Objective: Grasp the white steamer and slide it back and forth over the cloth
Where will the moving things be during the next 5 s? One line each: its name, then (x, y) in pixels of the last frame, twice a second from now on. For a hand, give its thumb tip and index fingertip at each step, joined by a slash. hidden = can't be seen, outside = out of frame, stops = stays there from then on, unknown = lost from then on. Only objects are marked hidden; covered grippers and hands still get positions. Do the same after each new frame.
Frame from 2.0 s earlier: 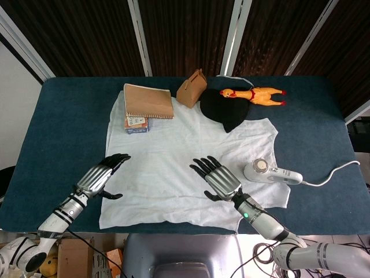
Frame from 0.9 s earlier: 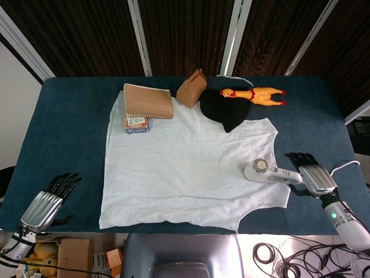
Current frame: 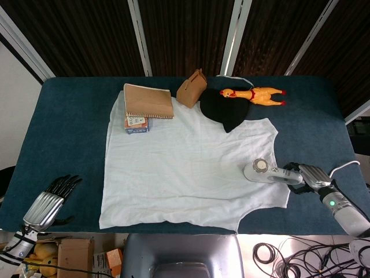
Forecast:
white handheld steamer: (269, 173) (269, 173) (269, 173) (268, 174) (269, 173) (270, 175) (264, 164) (240, 162) (234, 180) (236, 203) (247, 183)
left robot hand: (74, 217)/(82, 179) (73, 218)/(82, 180) (72, 218)/(81, 180) (72, 218)/(80, 180) (71, 218)/(79, 180) (69, 218)/(77, 180) (67, 218)/(75, 180) (66, 217)/(73, 179) (64, 217)/(71, 179) (65, 217)/(72, 179) (68, 217)/(75, 179)
right robot hand: (288, 185)/(283, 169) (286, 183)/(282, 170) (284, 181)/(280, 170) (281, 180)/(278, 170) (280, 180)/(278, 171) (276, 181)/(277, 173) (271, 170)/(273, 160) (247, 166)/(247, 156) (241, 184)/(240, 174) (243, 206)/(242, 196) (254, 188)/(254, 177)

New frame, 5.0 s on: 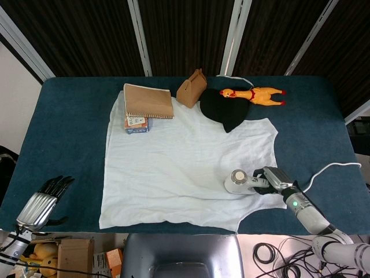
white handheld steamer: (247, 183) (261, 161) (261, 151) (237, 169) (226, 190) (224, 174) (219, 189) (239, 176) (263, 174) (269, 182) (272, 187)
right robot hand: (254, 188)/(254, 177) (266, 166)/(268, 156) (267, 156)/(269, 147) (243, 173)/(243, 163) (234, 194)/(232, 183) (231, 178)/(231, 168) (226, 192)/(224, 181) (247, 181)/(246, 171) (270, 180)/(270, 169) (277, 186)/(276, 159) (283, 192)/(281, 158)

